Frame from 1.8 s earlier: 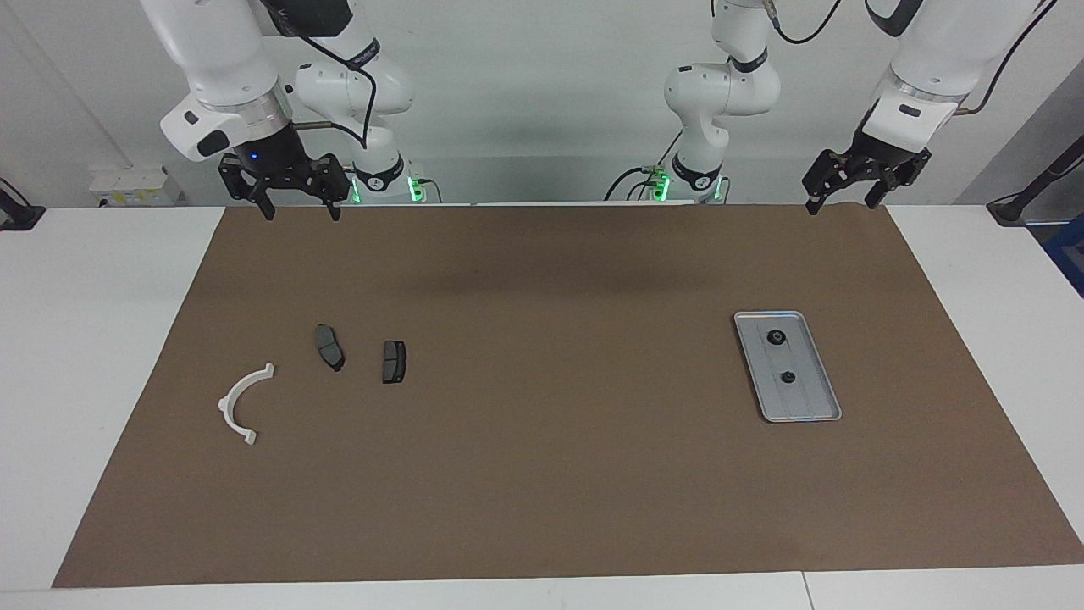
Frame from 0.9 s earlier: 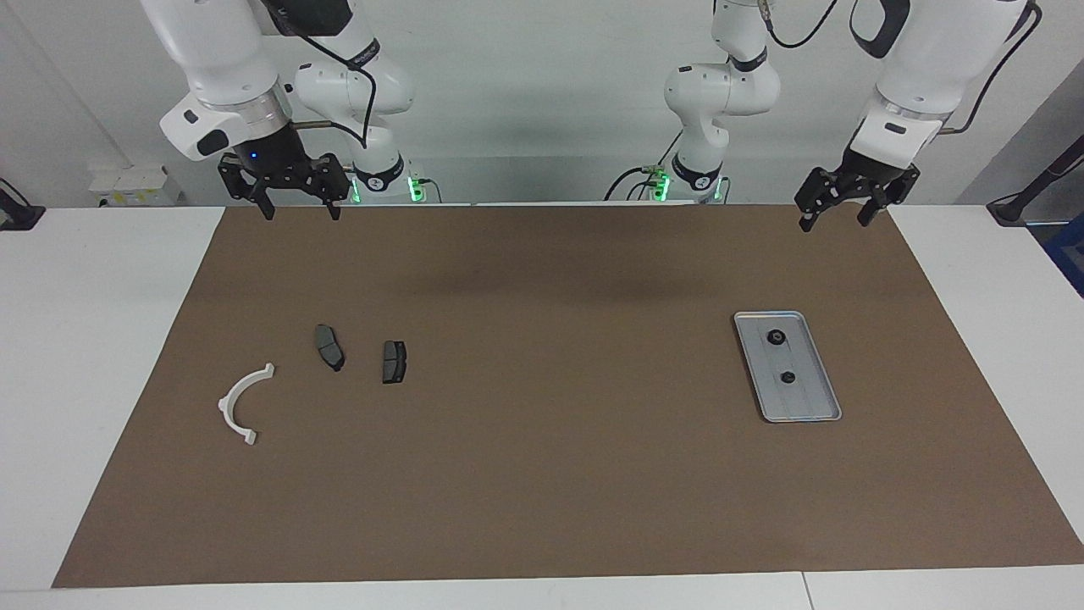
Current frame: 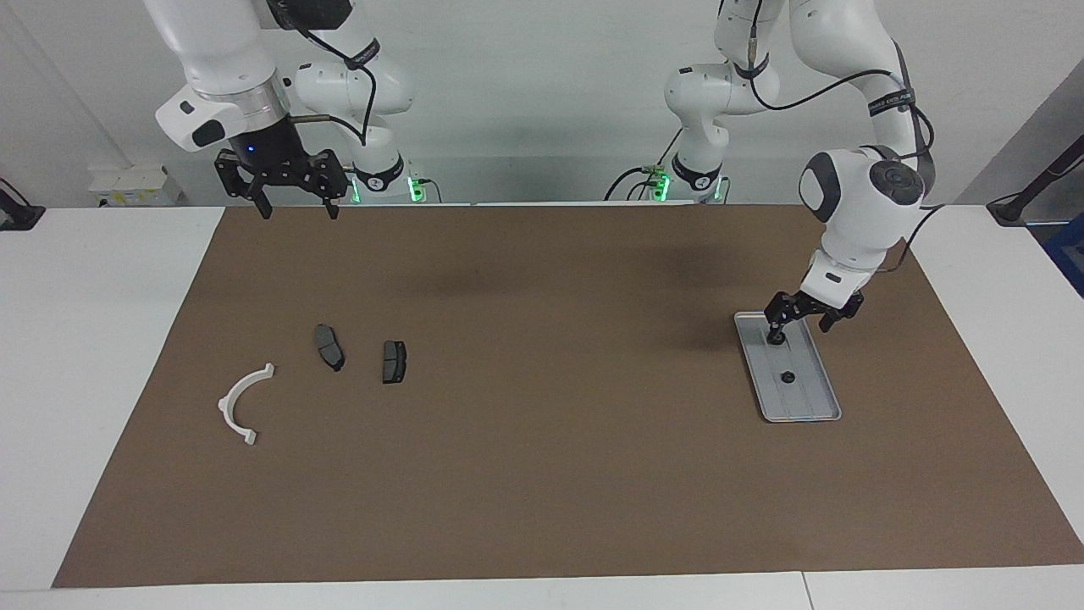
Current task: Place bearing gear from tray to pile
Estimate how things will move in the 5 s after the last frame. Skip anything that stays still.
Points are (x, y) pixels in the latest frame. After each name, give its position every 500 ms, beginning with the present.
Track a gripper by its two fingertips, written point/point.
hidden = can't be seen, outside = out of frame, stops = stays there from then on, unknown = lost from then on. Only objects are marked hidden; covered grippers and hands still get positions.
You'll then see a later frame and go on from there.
larger black bearing gear: (776, 337) (776, 337) (776, 337) (776, 337) (776, 337) (776, 337) (775, 333) (688, 318) (587, 319) (566, 339) (569, 346)
robot's left gripper: (776, 334)/(822, 330) (757, 330)/(799, 328) (760, 329)/(800, 330) (757, 336)/(796, 337) (756, 337)/(795, 338) (764, 340)/(784, 341) (777, 338)/(794, 338) (682, 326)/(699, 322) (570, 318)/(586, 313) (555, 352)/(570, 346) (561, 351)/(576, 346)
robot's right gripper: (270, 215)/(332, 215) (268, 215)/(330, 215) (260, 214)/(322, 215) (259, 214)/(320, 215) (259, 214)/(320, 215) (260, 214)/(321, 215) (278, 234)/(339, 234) (328, 291)/(383, 292) (335, 316)/(388, 318) stops

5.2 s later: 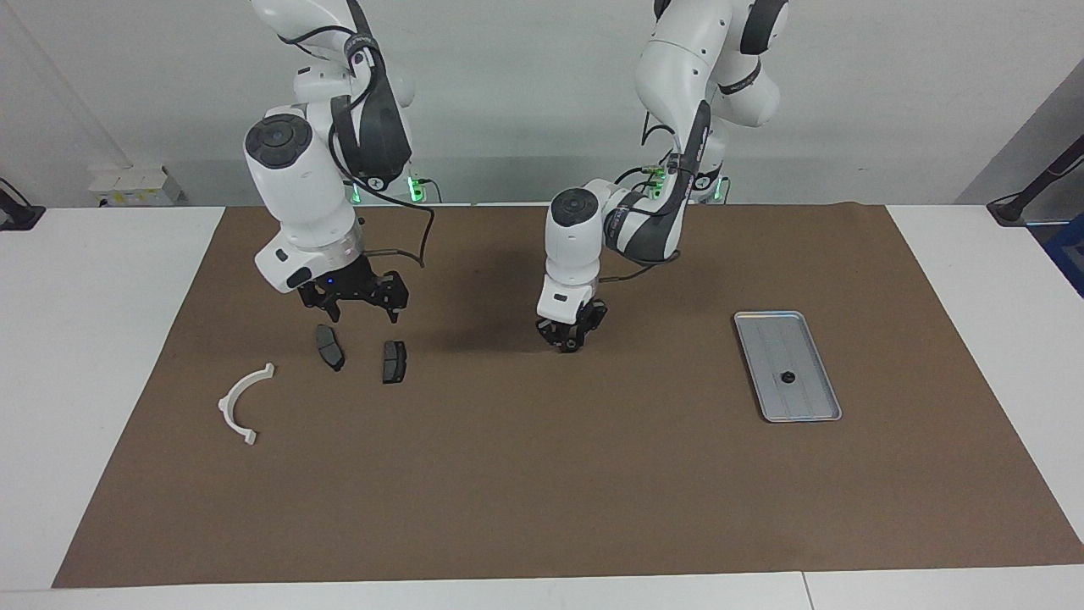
larger black bearing gear: (571, 346) (571, 346) (571, 346) (571, 346) (571, 346) (571, 346) (571, 346) (571, 346) (570, 347) (538, 359) (431, 393)
smaller black bearing gear: (788, 376) (788, 376) (788, 376) (788, 376) (788, 376) (788, 376) (788, 376) (788, 376) (787, 376) (797, 364) (741, 338)
robot's left gripper: (558, 354)/(581, 345) (610, 351)/(650, 338) (827, 320)/(873, 316) (799, 377)/(841, 374) (778, 376)/(817, 373) (768, 375)/(803, 373) (769, 376)/(804, 374) (769, 378)/(805, 376) (781, 381)/(793, 380) (796, 369)/(808, 368) (718, 340)/(730, 337)
robot's right gripper: (338, 318)/(392, 319) (352, 318)/(405, 321) (451, 318)/(499, 326) (518, 310)/(564, 322) (554, 330)/(592, 344) (553, 338)/(590, 352) (556, 336)/(590, 349) (560, 340)/(585, 350) (565, 344)/(580, 350) (545, 351)/(561, 357) (380, 400)/(400, 400)

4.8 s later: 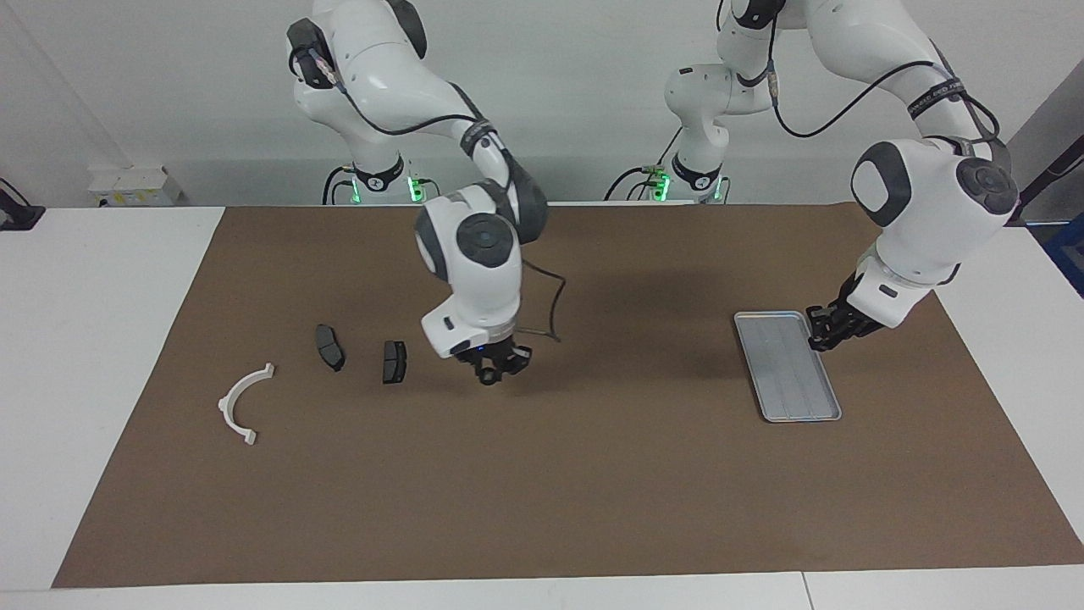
larger black bearing gear: (488, 376) (369, 412) (319, 435) (323, 442) stops
smaller black bearing gear: (816, 344) (658, 332) (577, 340) (572, 354) stops
robot's left gripper: (812, 345)/(825, 345) (613, 324)/(624, 320) (566, 351)/(577, 347) (567, 360)/(577, 357) (565, 361)/(587, 354) (696, 335)/(744, 320) (903, 257)/(953, 243) (869, 209)/(921, 200) (846, 215)/(899, 207) stops
robot's right gripper: (472, 375)/(490, 379) (321, 417)/(342, 414) (309, 438)/(328, 434) (314, 441)/(333, 438) (304, 441)/(342, 435) (329, 421)/(381, 418) (498, 351)/(544, 366) (557, 336)/(600, 351) (554, 347)/(596, 362) (556, 350)/(593, 364) (562, 354)/(585, 362)

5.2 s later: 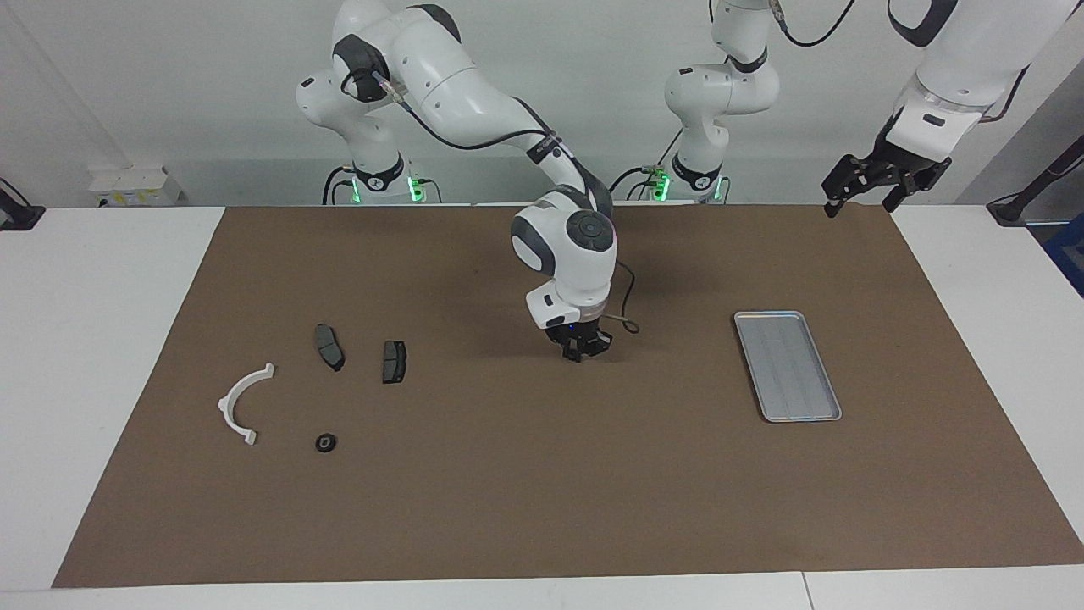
smaller black bearing gear: (574, 356) (567, 355) (383, 377) (287, 408) (271, 431) (276, 444) (283, 452) stops
robot's right gripper: (567, 356)/(578, 360) (538, 358)/(549, 362) (372, 373)/(386, 374) (273, 410)/(287, 407) (266, 439)/(280, 435) (275, 457)/(289, 453) (276, 458)/(293, 453) (265, 460)/(312, 446) (254, 451)/(310, 435) (250, 443)/(307, 427) (241, 369)/(303, 356)

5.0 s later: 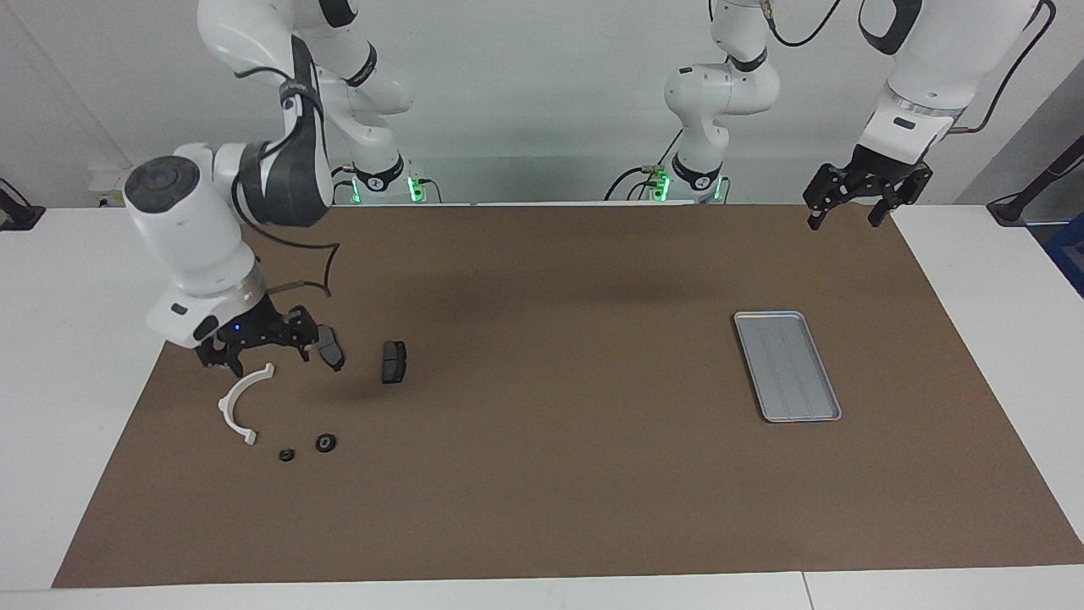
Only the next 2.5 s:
robot's right gripper: (241, 368)/(303, 354) (241, 249)/(305, 241) (256, 210)/(318, 207) (255, 200)/(318, 197) (262, 195)/(325, 191) (265, 196)/(327, 192)

